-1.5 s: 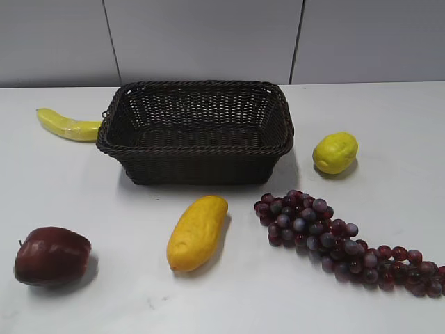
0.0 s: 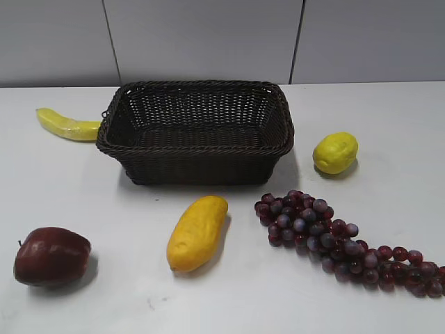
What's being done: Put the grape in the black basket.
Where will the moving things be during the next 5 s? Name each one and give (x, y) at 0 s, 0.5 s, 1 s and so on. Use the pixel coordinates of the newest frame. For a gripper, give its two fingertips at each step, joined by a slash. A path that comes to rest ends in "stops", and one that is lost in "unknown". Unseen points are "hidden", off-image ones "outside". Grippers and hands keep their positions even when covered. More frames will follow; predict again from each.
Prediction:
bunch of purple grapes: (342, 245) (342, 245) (342, 245) (342, 242) (342, 235) (359, 154) (328, 67) (266, 40) (244, 92) (253, 124) (254, 125)
robot's right gripper: outside (425, 217)/outside (346, 235)/(371, 211) (338, 268)/(359, 247) (351, 248)/(354, 246) (393, 145)/(396, 141) outside outside (237, 61)/(245, 58) (239, 58)/(269, 51) (355, 84)/(390, 77)

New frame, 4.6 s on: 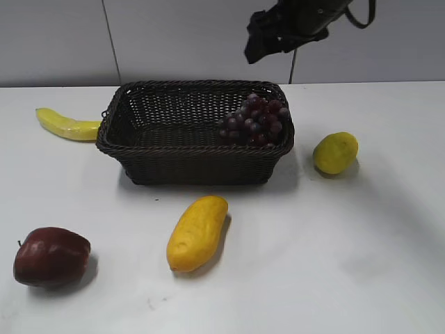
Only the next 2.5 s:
robot's right gripper: (252, 57)/(283, 49) (370, 88)/(406, 82) (430, 93)/outside outside outside outside

